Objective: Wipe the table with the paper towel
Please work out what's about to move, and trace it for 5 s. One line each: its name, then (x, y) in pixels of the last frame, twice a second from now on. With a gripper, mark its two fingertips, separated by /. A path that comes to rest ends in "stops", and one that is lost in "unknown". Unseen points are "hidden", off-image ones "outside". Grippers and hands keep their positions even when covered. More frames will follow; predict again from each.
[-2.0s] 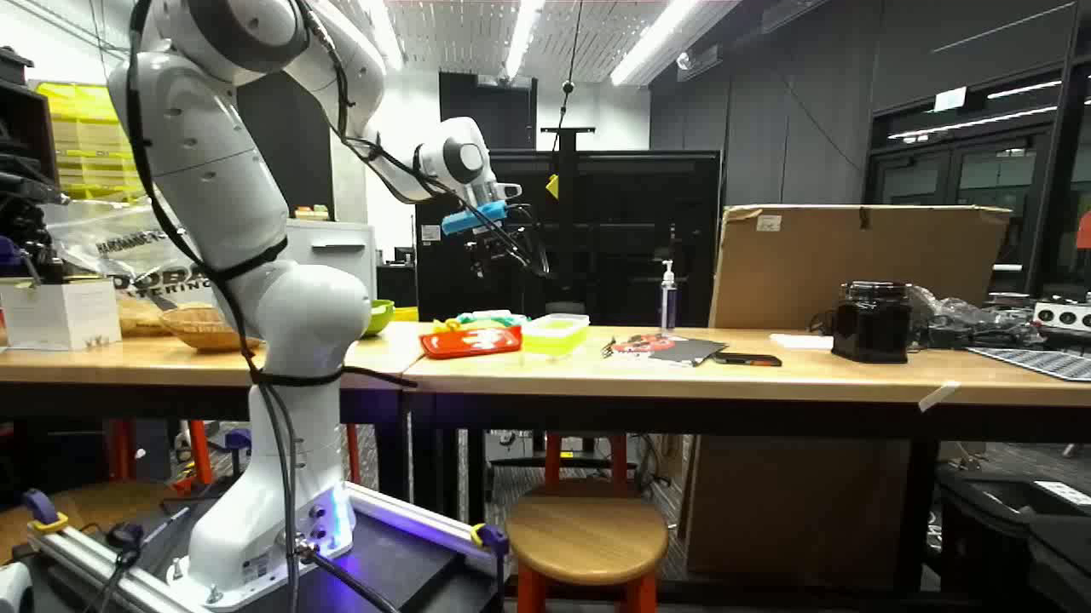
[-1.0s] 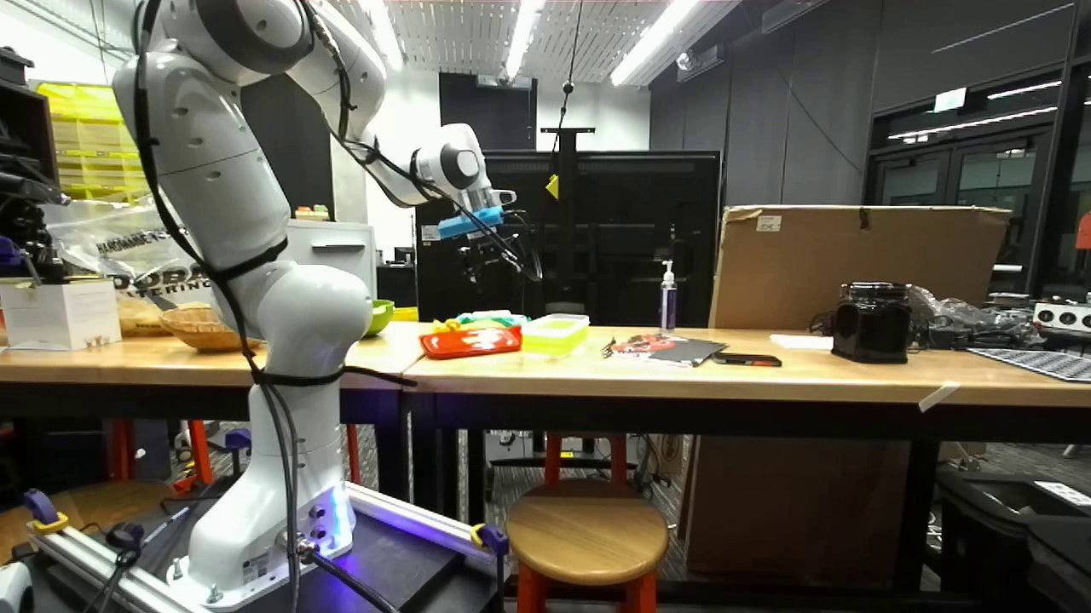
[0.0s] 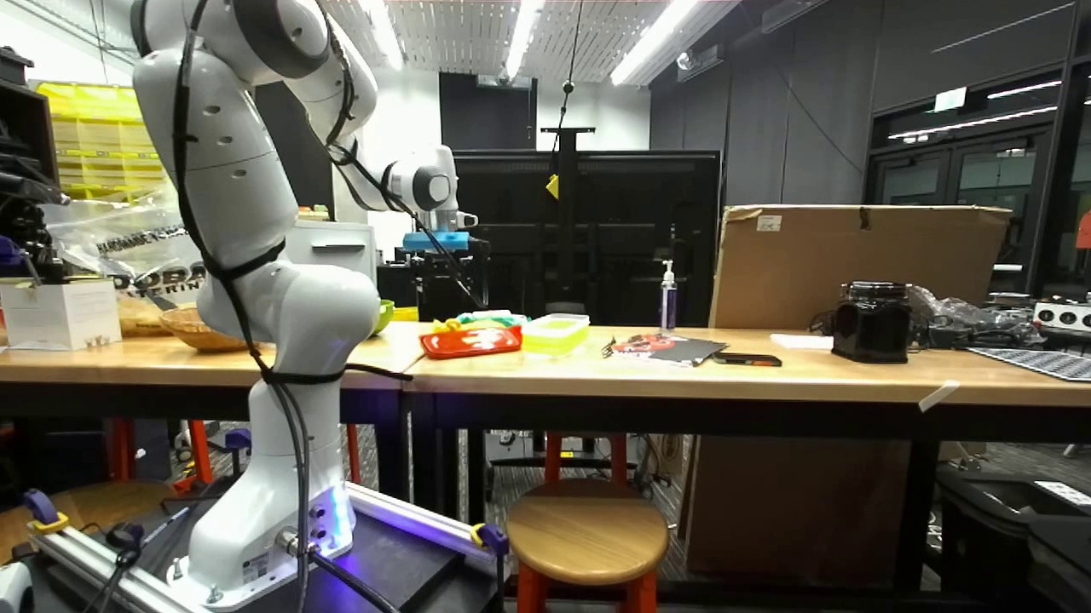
gripper: (464, 300)/(428, 300) (437, 322)/(400, 317) (420, 329)/(383, 324) (407, 334)/(370, 327) (402, 331)/(365, 326) (403, 328)/(366, 324) (399, 332)/(363, 329) (404, 337)/(371, 337) stops

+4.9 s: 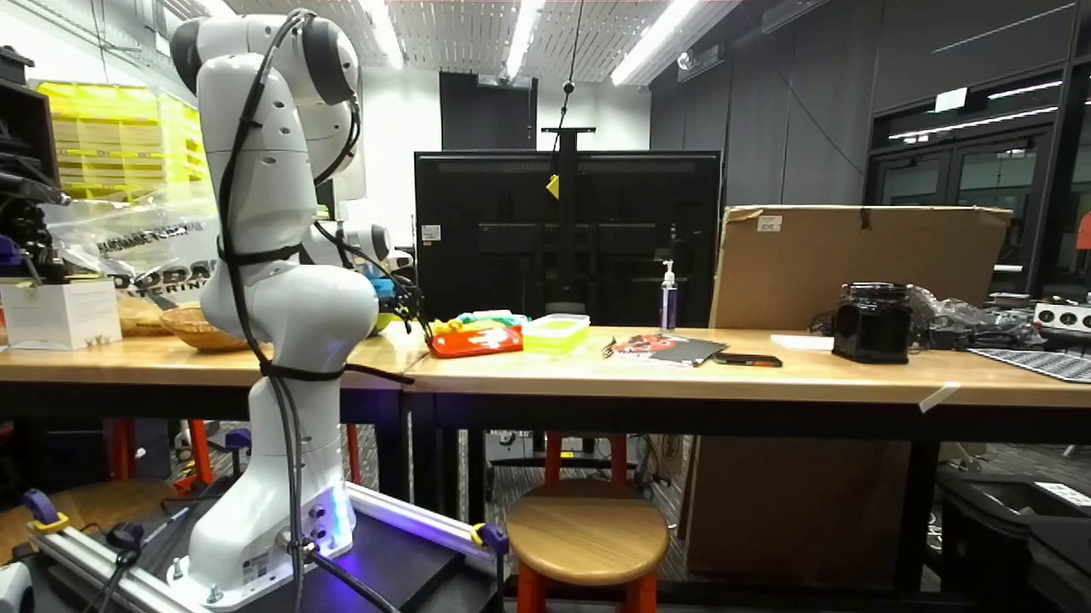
gripper: (409, 331)/(377, 332) (397, 332)/(365, 335) (387, 322)/(354, 327) (372, 330)/(338, 332) (369, 341)/(336, 341) (364, 343)/(343, 342) (358, 342)/(357, 342) (383, 342)/(383, 342) (416, 343)/(416, 343) (430, 344)/(429, 344) (415, 343)/(414, 343)

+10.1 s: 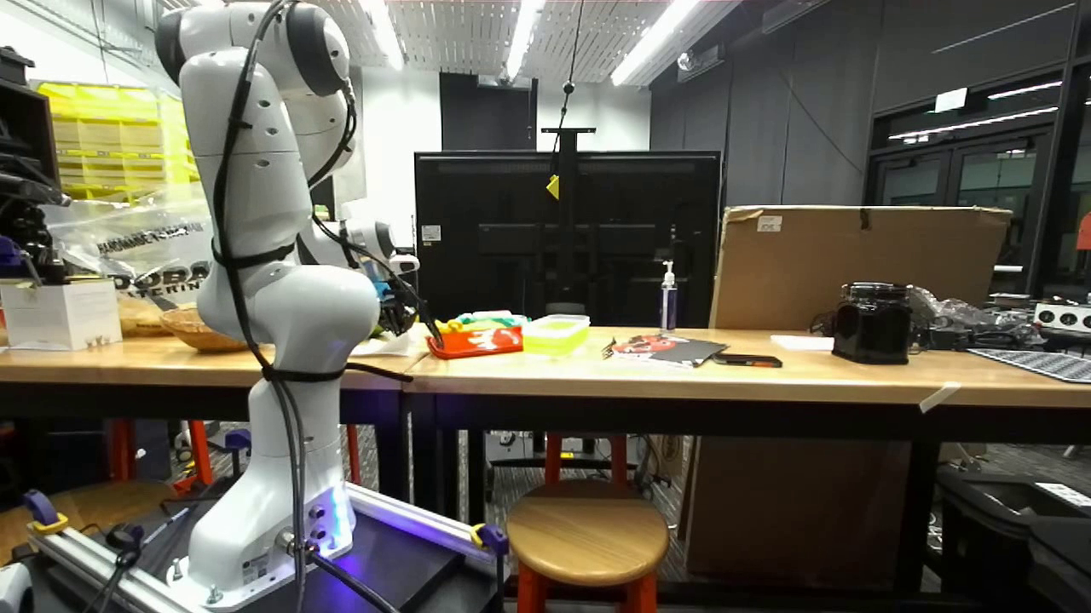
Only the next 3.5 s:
gripper: (405, 344)/(405, 344) (409, 346)/(408, 346) (408, 346)/(408, 346) (409, 346)/(403, 346) (412, 344)/(393, 346) (410, 325)/(384, 333) (413, 291)/(387, 302) (419, 283)/(394, 294)

